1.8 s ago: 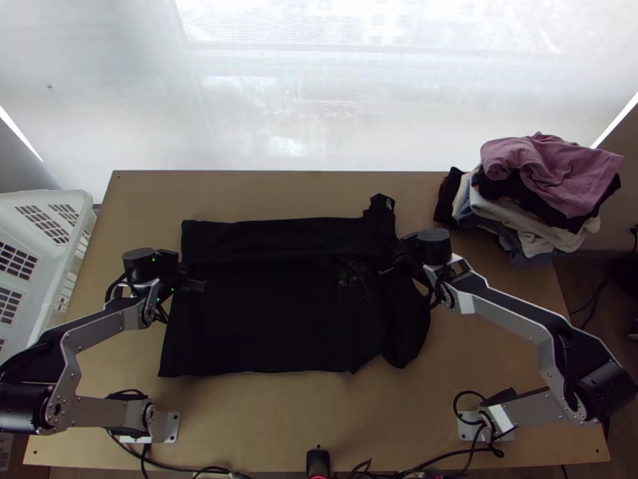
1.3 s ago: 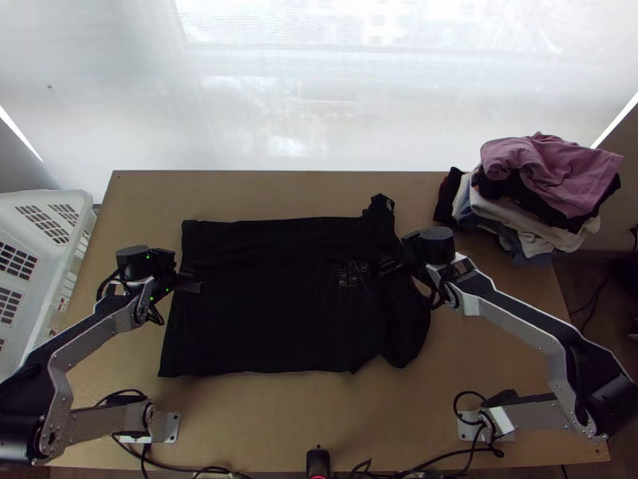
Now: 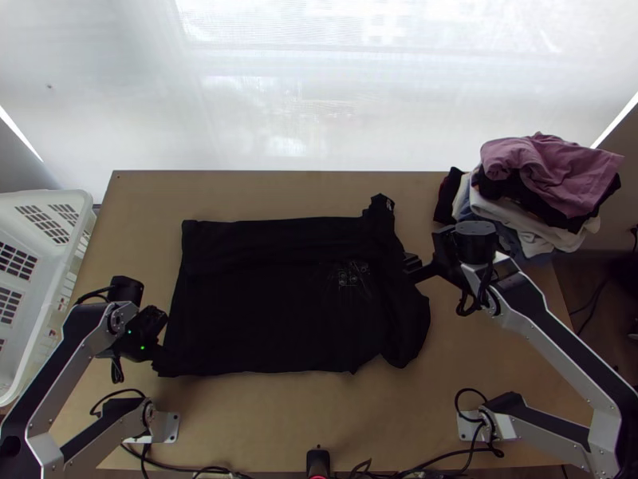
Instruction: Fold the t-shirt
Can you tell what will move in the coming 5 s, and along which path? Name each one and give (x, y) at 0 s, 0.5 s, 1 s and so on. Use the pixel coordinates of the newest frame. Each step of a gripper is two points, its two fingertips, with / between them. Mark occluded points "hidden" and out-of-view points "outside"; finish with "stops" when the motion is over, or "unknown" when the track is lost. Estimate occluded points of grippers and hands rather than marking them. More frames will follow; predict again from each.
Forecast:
black t-shirt: (291, 294) (291, 294) (291, 294) (291, 293) (291, 293) (291, 292) (291, 291) (291, 282) (292, 269) (292, 255) (293, 248)
robot's left gripper: (150, 356)/(173, 367) (167, 362)/(173, 365) (172, 356)/(172, 356) (168, 337)/(168, 337) (168, 333)/(168, 333) (169, 334)/(169, 334) (167, 333)/(167, 333) (160, 320)/(160, 320) (155, 294)/(155, 294) (151, 256)/(151, 256) (152, 228)/(152, 228)
robot's right gripper: (400, 253)/(435, 239) (404, 256)/(439, 242) (393, 290)/(424, 269) (395, 356)/(414, 323) (398, 374)/(409, 339) (396, 375)/(401, 351) (394, 348)/(395, 347) (401, 312)/(401, 312) (403, 270)/(403, 270) (401, 230)/(401, 230) (403, 208)/(403, 207)

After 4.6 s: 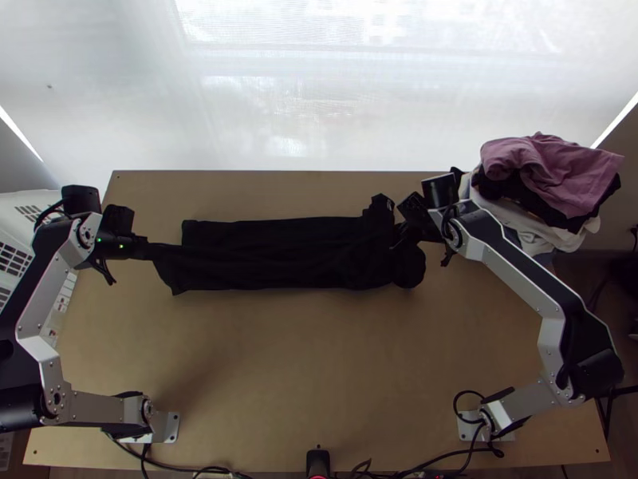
black t-shirt: (292, 253) (293, 246) (295, 244) (298, 241) (299, 239) (299, 239) (299, 239) (300, 239) (302, 237) (306, 233) (315, 227)
robot's left gripper: (151, 250)/(151, 250) (153, 225)/(153, 225) (165, 211)/(165, 211) (178, 213)/(181, 213) (156, 219)/(180, 219) (162, 246)/(186, 246) (175, 241)/(199, 241) (182, 245)/(205, 245) (205, 248)/(209, 248) (215, 206)/(216, 206) (237, 185)/(238, 186)
robot's right gripper: (401, 225)/(401, 225) (403, 204)/(404, 203) (406, 191)/(407, 191) (405, 197)/(414, 192) (374, 198)/(403, 181) (338, 226)/(363, 204) (336, 244)/(359, 223) (335, 250)/(357, 228) stops

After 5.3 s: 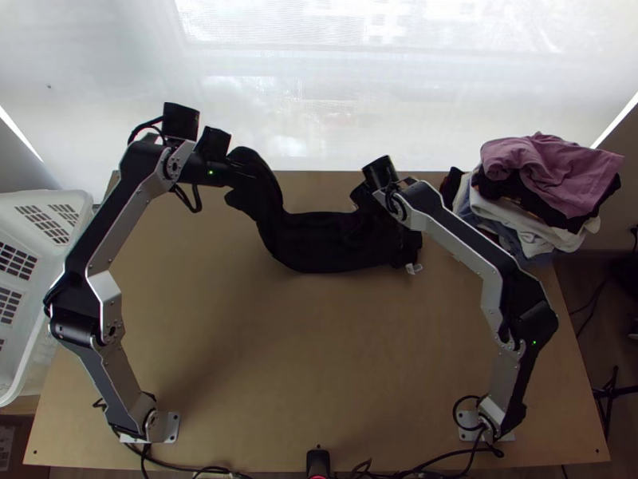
black t-shirt: (321, 223) (338, 223) (352, 226) (356, 229) (357, 231) (359, 233) stops
robot's left gripper: (259, 180)/(260, 180) (305, 180)/(306, 181) (349, 187)/(350, 188) (366, 206)/(366, 206) (368, 202)/(387, 218) (305, 197)/(327, 213) (283, 223)/(304, 238) (285, 225)/(306, 240) (295, 221)/(316, 236) (304, 225)/(324, 240) (304, 227)/(324, 242)
robot's right gripper: (346, 232)/(372, 210) (391, 223)/(423, 204) (419, 249)/(453, 232) (425, 263)/(459, 247) (423, 271)/(456, 254) (371, 226)/(399, 204) (330, 225)/(355, 205) (391, 230)/(420, 216) (386, 230)/(415, 213) (348, 255)/(367, 225) (345, 271)/(358, 240)

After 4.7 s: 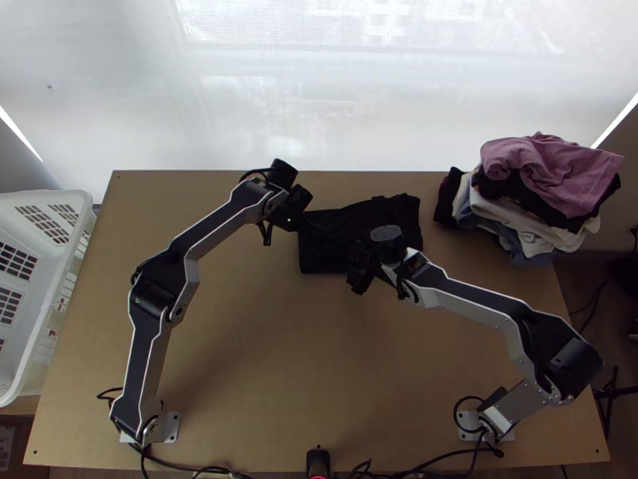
black t-shirt: (361, 235) (361, 235) (360, 233) (360, 231) (362, 229) (400, 197) (439, 165) (545, 157) (627, 148) (606, 134) (573, 142)
robot's left gripper: (305, 226)/(325, 241) (304, 227)/(325, 242) (306, 227)/(326, 242) (309, 229)/(329, 245) (304, 223)/(324, 240) (285, 219)/(307, 238) (267, 223)/(290, 242) (256, 237)/(280, 256) (246, 248)/(270, 266) (231, 250)/(255, 265) (230, 249)/(255, 264)
robot's right gripper: (344, 263)/(361, 233) (345, 275)/(357, 244) (345, 268)/(356, 238) (348, 250)/(351, 244) (351, 228)/(352, 226) (379, 186)/(381, 183) (456, 122)/(460, 120) (631, 51)/(636, 50) outside (627, 82)/(632, 82) (577, 111)/(582, 111)

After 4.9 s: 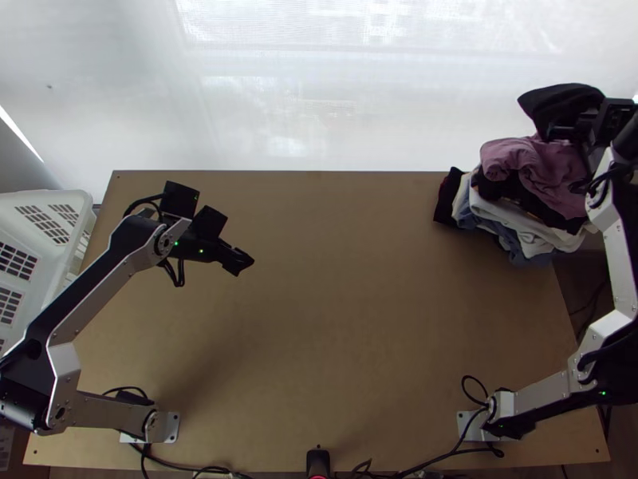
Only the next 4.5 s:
black t-shirt: (577, 137) (555, 165) (556, 166) (556, 167) (556, 168) (554, 168) stops
robot's left gripper: (230, 249)/(254, 264) (230, 250)/(254, 265) (227, 252)/(252, 266) (229, 255)/(253, 269) (226, 259)/(250, 274) (223, 268)/(247, 281) (224, 267)/(249, 281) (196, 246)/(226, 262) (146, 275)/(185, 287) (135, 300)/(174, 306)
robot's right gripper: (587, 100)/(592, 100) (537, 159)/(541, 158) (521, 194)/(562, 193) (536, 142)/(585, 140) (518, 140)/(561, 138) (493, 187)/(528, 187) (500, 165)/(539, 165) (507, 130)/(555, 129) (475, 235)/(524, 231) (470, 287)/(511, 290)

